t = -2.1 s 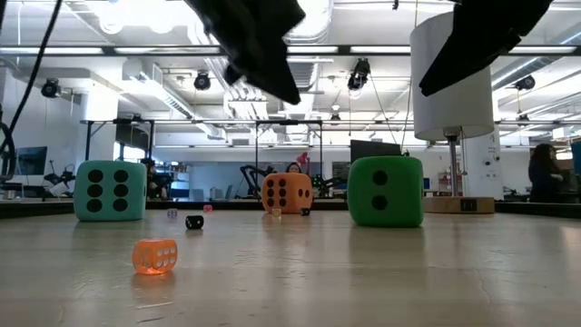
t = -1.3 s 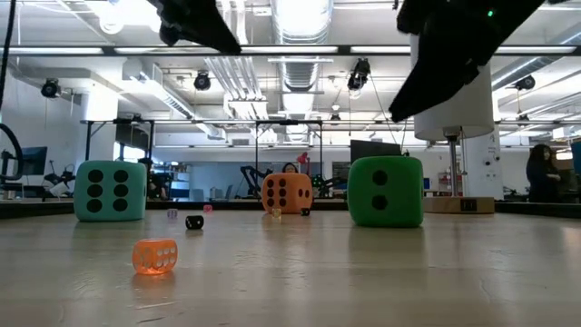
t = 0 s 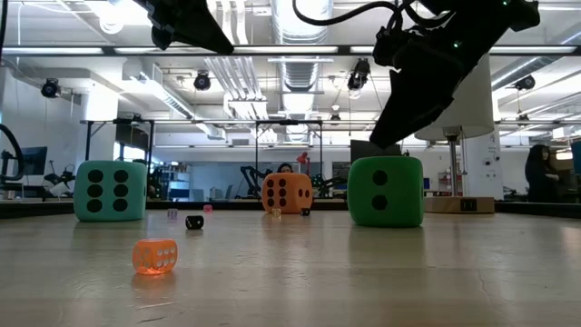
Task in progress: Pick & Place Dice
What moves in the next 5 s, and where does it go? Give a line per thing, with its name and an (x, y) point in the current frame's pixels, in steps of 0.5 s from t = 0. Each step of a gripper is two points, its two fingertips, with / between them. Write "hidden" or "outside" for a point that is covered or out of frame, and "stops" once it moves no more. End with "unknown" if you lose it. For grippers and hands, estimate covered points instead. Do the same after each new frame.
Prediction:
robot's right gripper: (373, 140)/(381, 146) (369, 135)/(378, 142) (370, 135)/(378, 142) (370, 135)/(378, 142) (368, 123)/(372, 134) (373, 125)/(375, 136) (376, 118)/(373, 130) (393, 102)/(383, 115) (388, 124)/(381, 132) (383, 146)/(379, 150) (383, 154)/(383, 156)

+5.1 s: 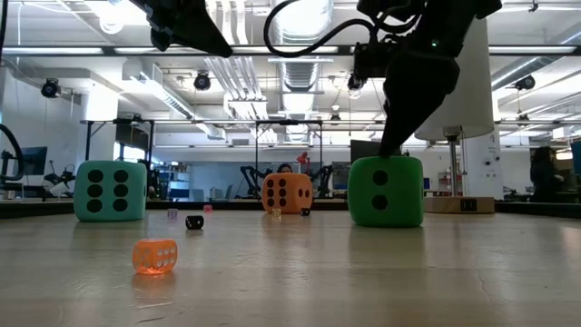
robot's right gripper: (384, 155)/(384, 157) (388, 163)/(389, 164) (392, 159)/(392, 166) (394, 144)/(394, 155) (394, 154)/(399, 165) (385, 138)/(388, 151) (389, 149)/(392, 160) (391, 150)/(393, 162) (382, 140)/(385, 153) (387, 149)/(389, 160) (387, 146)/(388, 160)

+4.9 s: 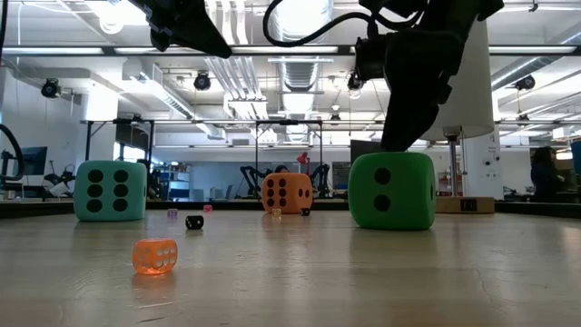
large green die: (391, 191) (392, 191) (392, 191) (392, 191) (392, 191) (393, 191) (393, 191) (398, 185) (421, 156) (487, 107) (565, 88)
robot's right gripper: (387, 146)/(389, 160) (389, 152)/(391, 165) (391, 161)/(393, 172) (392, 162)/(393, 173) (393, 163)/(393, 173) (394, 164)/(395, 174) (394, 165)/(395, 174) (401, 159)/(400, 168) (422, 125)/(417, 138) (487, 69)/(467, 95) outside/(570, 68)

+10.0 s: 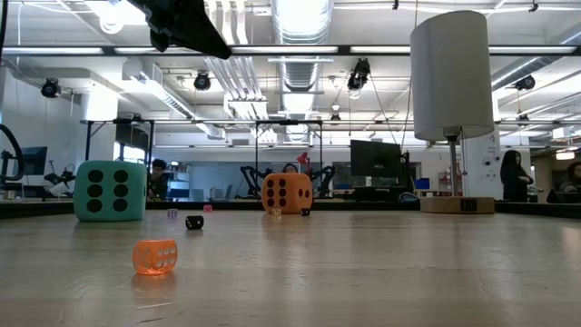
large teal die: (110, 191) (110, 191) (110, 191) (110, 191) (110, 191) (110, 191) (110, 191) (110, 191) (110, 191) (126, 191) (161, 192)
robot's left gripper: (229, 56)/(229, 56) (229, 56)/(229, 56) (229, 56)/(229, 56) (229, 56)/(229, 56) (229, 56)/(229, 56) (229, 56)/(229, 56) (205, 81)/(206, 81) (151, 118)/(151, 118) (70, 157)/(70, 157) (81, 169)/(81, 169) (154, 181)/(154, 181)
robot's right gripper: outside outside outside (478, 37)/(454, 65) (428, 59)/(428, 73) (428, 60)/(428, 73) (428, 60)/(428, 73) (428, 59)/(428, 73) stops

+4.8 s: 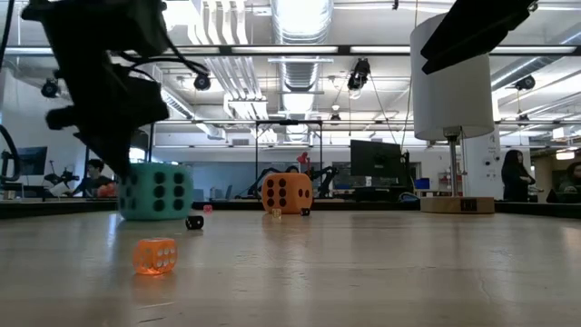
large teal die: (155, 192) (169, 192) (196, 192) (222, 192) (222, 192) (222, 192) (224, 192) (226, 192) (233, 192) (244, 192) (254, 192)
robot's left gripper: (128, 176)/(128, 176) (128, 163)/(128, 163) (158, 170)/(158, 170) (199, 161)/(199, 161) (194, 158)/(194, 158) (195, 170)/(195, 170) (201, 171)/(201, 171) (203, 171)/(203, 171) (204, 173)/(204, 173) (210, 177)/(210, 177) (224, 166)/(224, 166)

